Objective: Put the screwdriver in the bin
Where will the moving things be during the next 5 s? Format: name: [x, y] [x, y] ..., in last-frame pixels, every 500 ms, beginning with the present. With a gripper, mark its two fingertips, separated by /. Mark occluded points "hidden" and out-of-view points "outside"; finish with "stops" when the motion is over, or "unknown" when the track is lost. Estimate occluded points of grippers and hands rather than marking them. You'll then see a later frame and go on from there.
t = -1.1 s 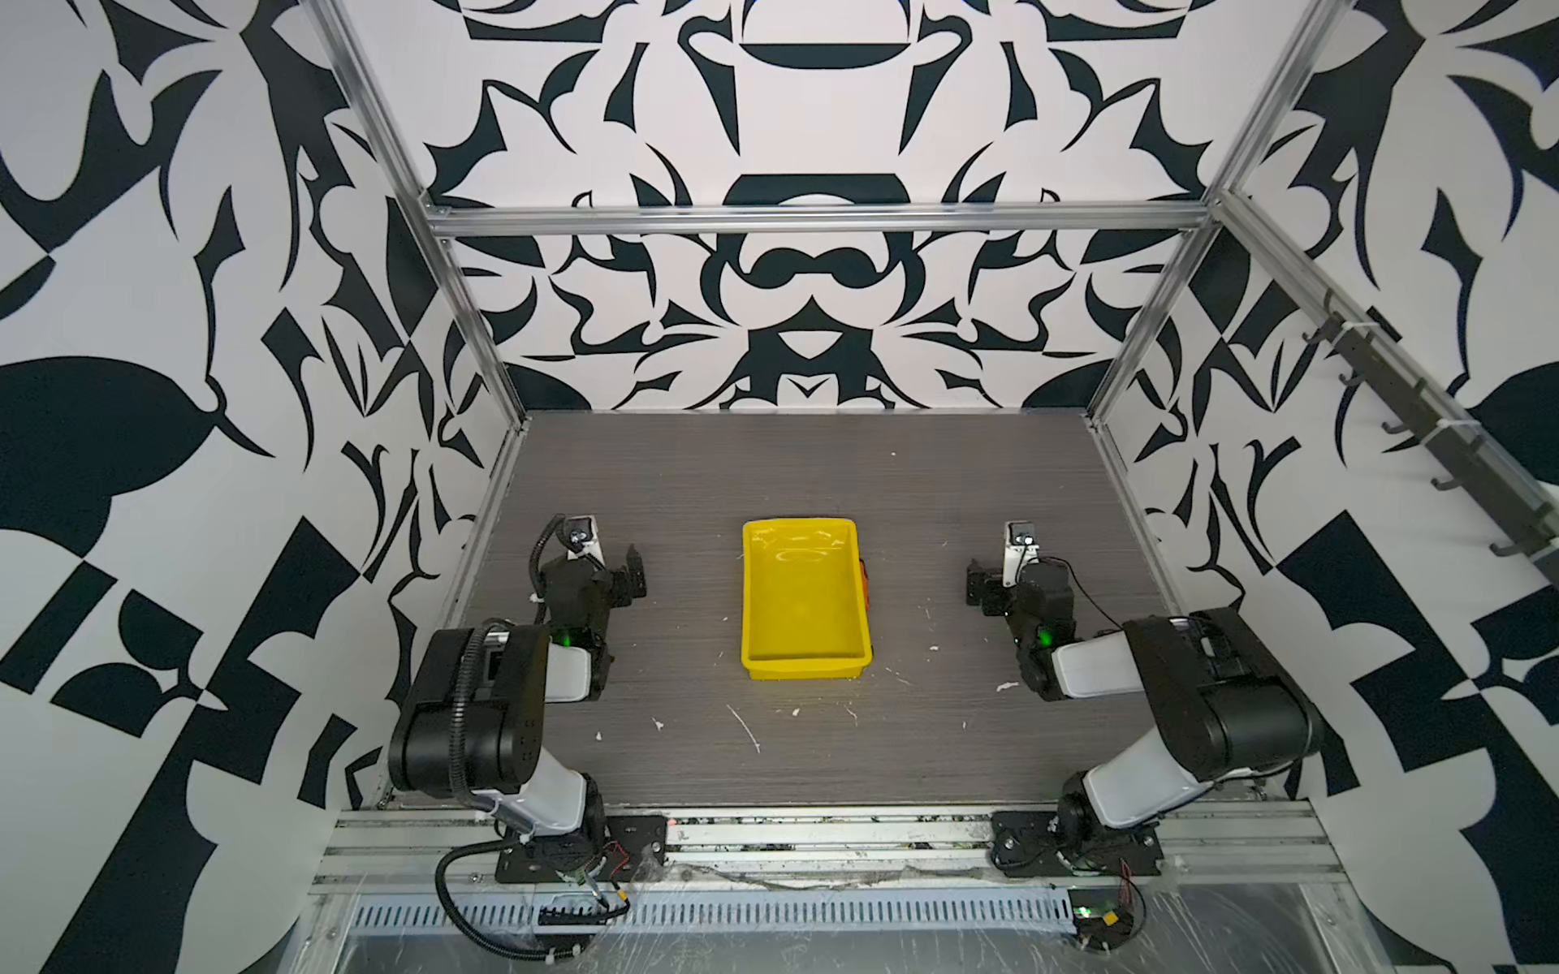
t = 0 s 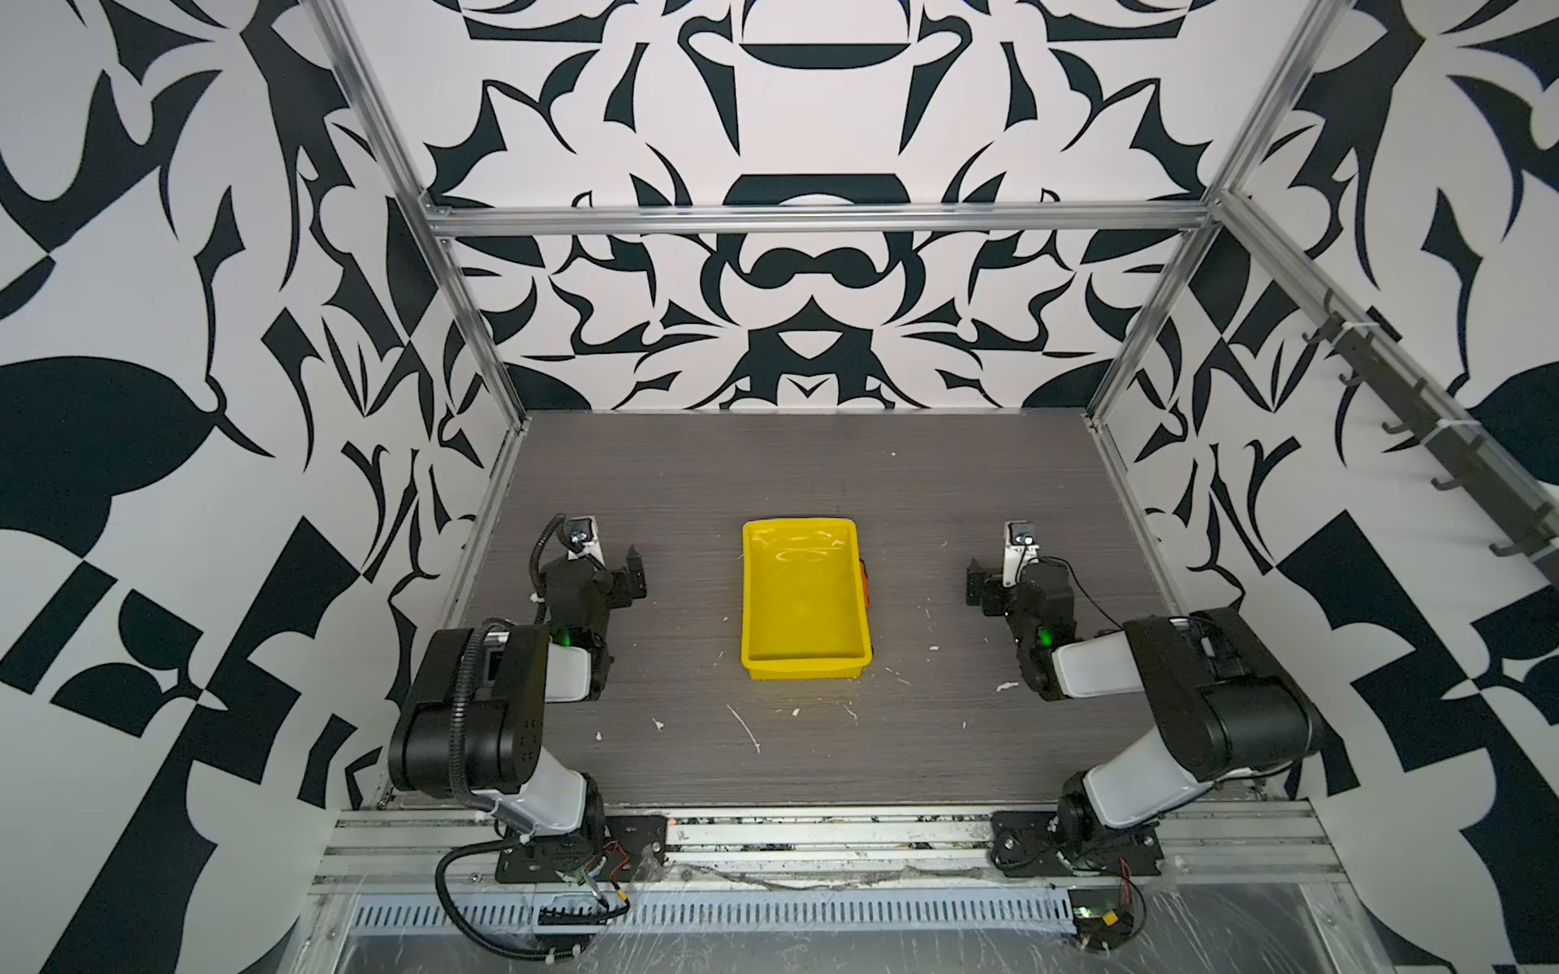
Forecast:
screwdriver with orange and black handle: [865, 597] [865, 597] [865, 597] [865, 597] [865, 597] [863, 599] [865, 599] [872, 599] [879, 595] [826, 588] [806, 591]
left gripper: [565, 550]/[633, 548] [569, 514]/[633, 511] [636, 530]/[669, 527] [641, 561]/[664, 573] [626, 592]/[648, 623] stops
right gripper: [974, 560]/[1040, 560] [978, 534]/[1036, 538] [989, 585]/[1012, 557] [939, 603]/[951, 570] [874, 609]/[882, 580] [846, 613]/[854, 585] [851, 605]/[861, 586] [860, 598]/[873, 586] [870, 592]/[883, 580] [819, 585]/[834, 573] [798, 589]/[813, 577]

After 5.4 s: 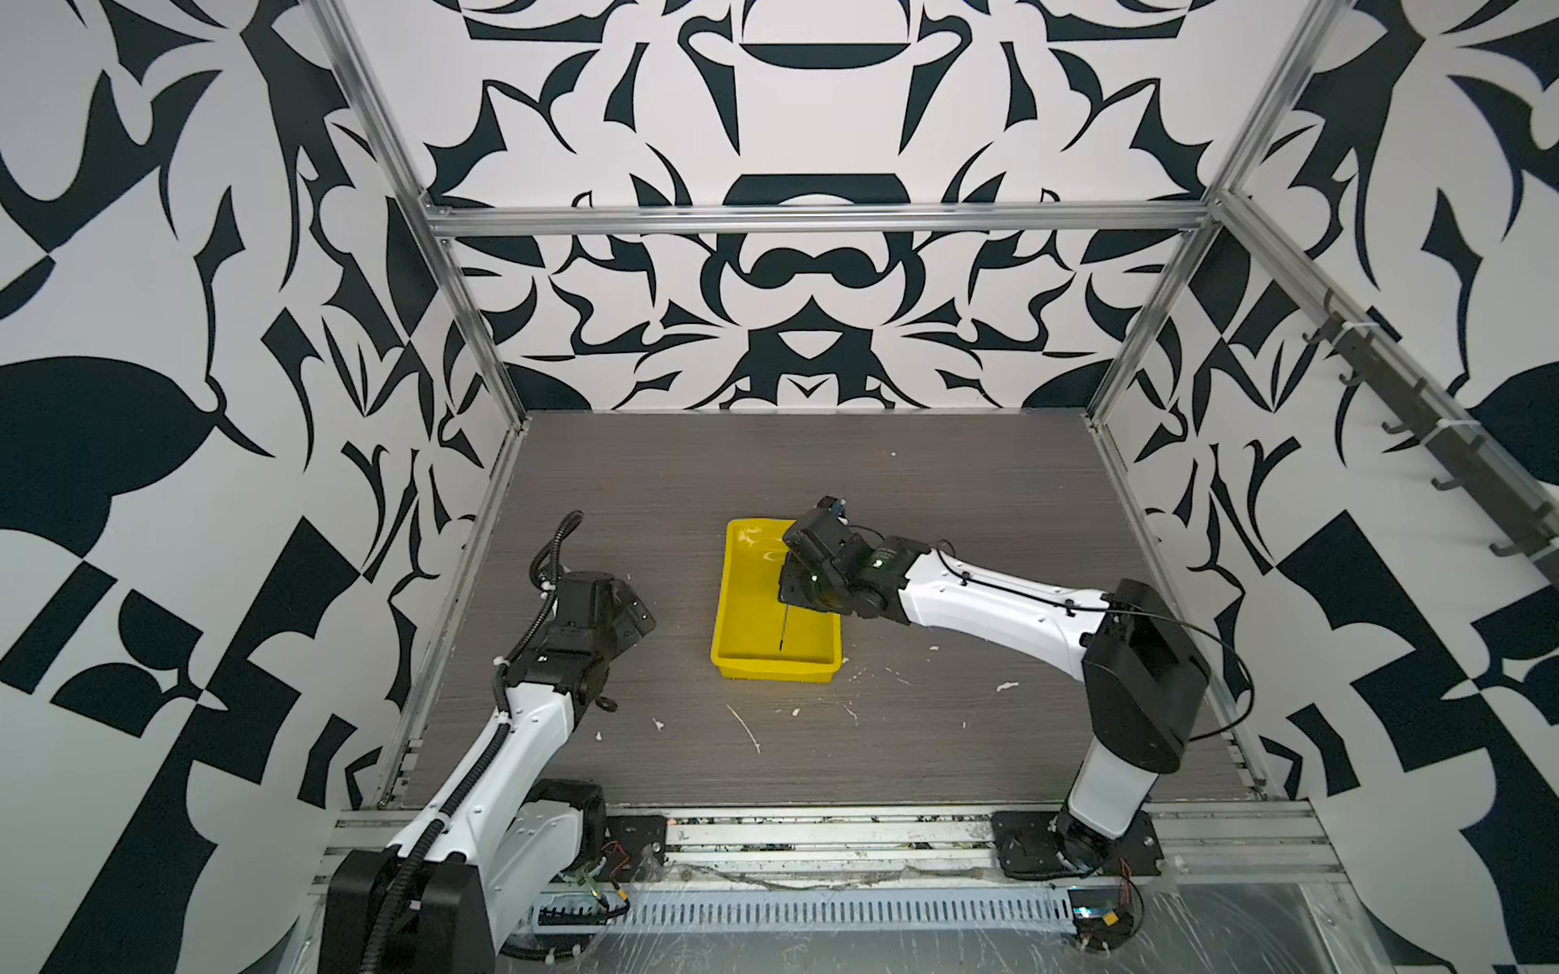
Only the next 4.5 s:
screwdriver with orange and black handle: [789, 594] [777, 618] [765, 643] stops
left gripper: [631, 587]/[655, 623] [631, 587]/[655, 623] [631, 587]/[655, 623] [631, 587]/[655, 623] [631, 587]/[655, 623] [631, 581]/[659, 624] [629, 564]/[659, 606] [622, 537]/[642, 558] [562, 565]/[629, 564] [540, 561]/[610, 551]
right gripper: [782, 592]/[796, 580] [840, 575]/[854, 555] [898, 559]/[912, 531] [967, 580]/[1011, 580] [988, 571]/[1056, 571] [988, 560]/[1063, 562] stops

